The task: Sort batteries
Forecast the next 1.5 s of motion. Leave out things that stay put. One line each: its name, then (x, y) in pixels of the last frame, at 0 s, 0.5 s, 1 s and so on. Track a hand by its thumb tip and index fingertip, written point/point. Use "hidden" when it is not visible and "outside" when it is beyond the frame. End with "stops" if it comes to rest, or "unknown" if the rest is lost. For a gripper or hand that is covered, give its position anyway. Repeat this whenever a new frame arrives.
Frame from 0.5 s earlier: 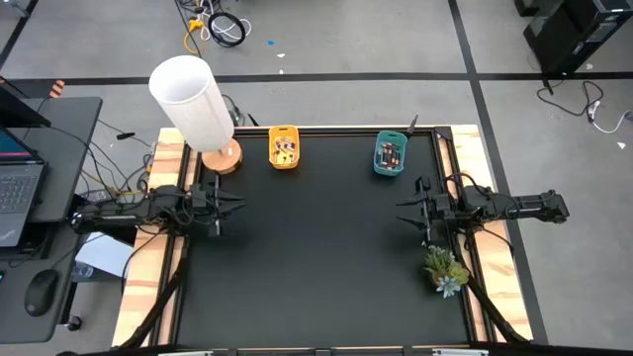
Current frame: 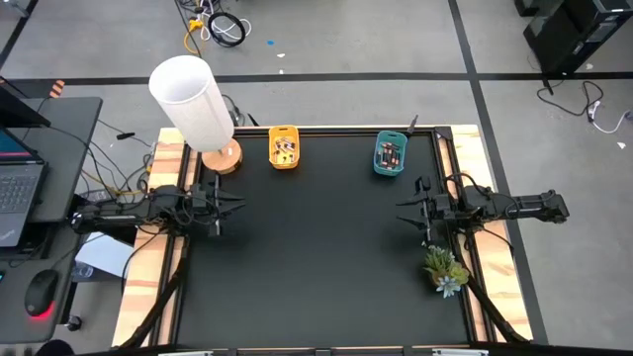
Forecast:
black-gloved hand: (9, 351)/(28, 348) (19, 283)/(39, 277) (22, 283)/(40, 276) (24, 284)/(42, 274)

